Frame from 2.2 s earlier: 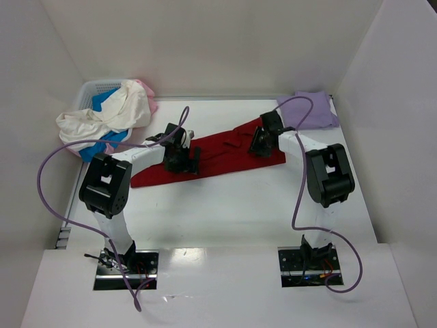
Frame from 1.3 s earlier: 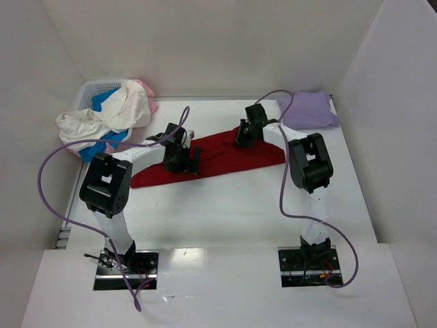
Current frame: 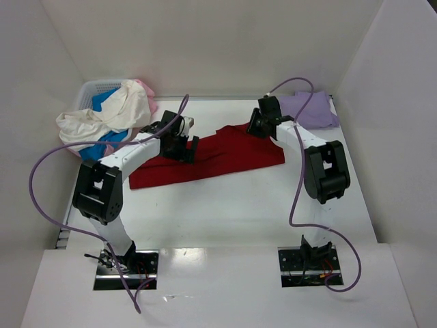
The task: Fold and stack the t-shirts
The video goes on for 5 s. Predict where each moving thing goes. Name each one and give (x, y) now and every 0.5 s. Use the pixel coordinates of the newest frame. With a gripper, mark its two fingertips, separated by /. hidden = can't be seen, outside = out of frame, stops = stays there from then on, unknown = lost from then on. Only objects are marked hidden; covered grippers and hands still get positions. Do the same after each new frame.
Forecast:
red t-shirt: (212, 155) (212, 155) (212, 154) (212, 153) (212, 153) (212, 153) (212, 153) (214, 155) (214, 167) (217, 172) (220, 177)
robot's left gripper: (173, 158)/(193, 163) (167, 159)/(187, 163) (169, 166)/(189, 170) (171, 167)/(190, 171) (171, 167)/(190, 171) (170, 167)/(189, 171) (168, 151)/(184, 161) (166, 154)/(182, 165) (186, 173)/(200, 185) (205, 196)/(219, 206) (208, 198)/(222, 207)
robot's right gripper: (246, 132)/(251, 134) (249, 140)/(256, 142) (246, 131)/(252, 133) (244, 128)/(250, 131) (241, 121)/(246, 124) (241, 106)/(247, 109) (250, 109)/(261, 114) (251, 125)/(263, 132) (253, 127)/(265, 133) (248, 146)/(260, 152) (240, 137)/(253, 142)

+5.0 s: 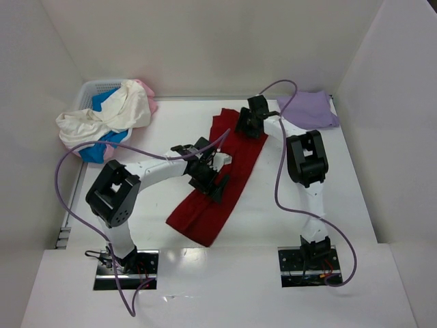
red t-shirt: (220, 177) (216, 167) (214, 165) (217, 164) (222, 167) (222, 167) (222, 167) (222, 168) (222, 173) stops
robot's left gripper: (205, 193)/(220, 202) (199, 175)/(216, 184) (198, 191)/(214, 199) (206, 207)/(222, 216) (216, 212)/(233, 221) (206, 186)/(226, 191) (201, 198)/(216, 199) (202, 211)/(204, 211) (204, 219)/(204, 219) (192, 217)/(207, 217) (209, 175)/(223, 176)
robot's right gripper: (235, 132)/(247, 136) (216, 117)/(227, 121) (212, 116)/(225, 119) (232, 98)/(250, 102) (246, 129)/(264, 133) (246, 150)/(258, 153) (238, 163)/(247, 164) (232, 171)/(240, 172) (232, 174)/(240, 175) (231, 174)/(239, 175) (233, 173)/(235, 174)

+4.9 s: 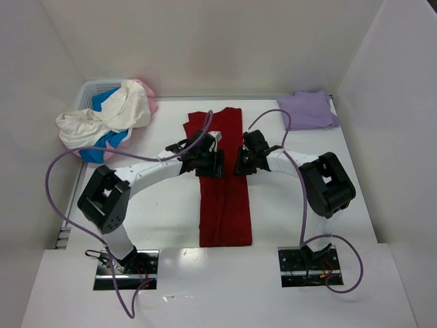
robot's left gripper: (212, 176)/(224, 177) (214, 182)/(225, 183) (221, 182)/(223, 182) (213, 185)/(216, 185) (204, 184)/(216, 184) (210, 151)/(222, 151) (215, 161)/(223, 161) (214, 161)/(215, 161) (208, 161)/(218, 161) (189, 151)/(206, 151) (186, 200)/(203, 200)
robot's right gripper: (234, 173)/(235, 173) (236, 173)/(236, 173) (236, 173)/(236, 173) (236, 173)/(236, 173) (236, 174)/(237, 174) (236, 174)/(237, 174) (237, 174)/(237, 174) (237, 174)/(237, 174) (237, 175)/(237, 175) (232, 165)/(244, 167) (243, 191)/(257, 194)

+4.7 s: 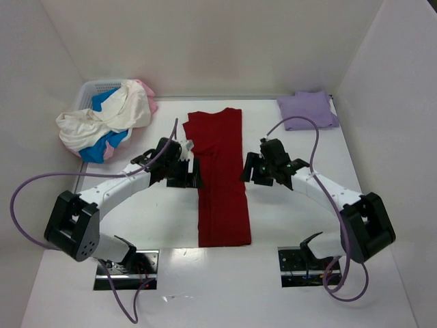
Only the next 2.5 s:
robot's left gripper: (186, 187)/(203, 187) (200, 223)/(217, 225) (197, 237)/(214, 238) (195, 240)/(212, 240) (199, 241)/(208, 241) (203, 240)/(203, 240)
robot's right gripper: (239, 179)/(254, 181) (233, 210)/(247, 212) (240, 232)/(254, 235) (244, 241)/(257, 243) (242, 239)/(251, 241) (246, 237)/(246, 237)

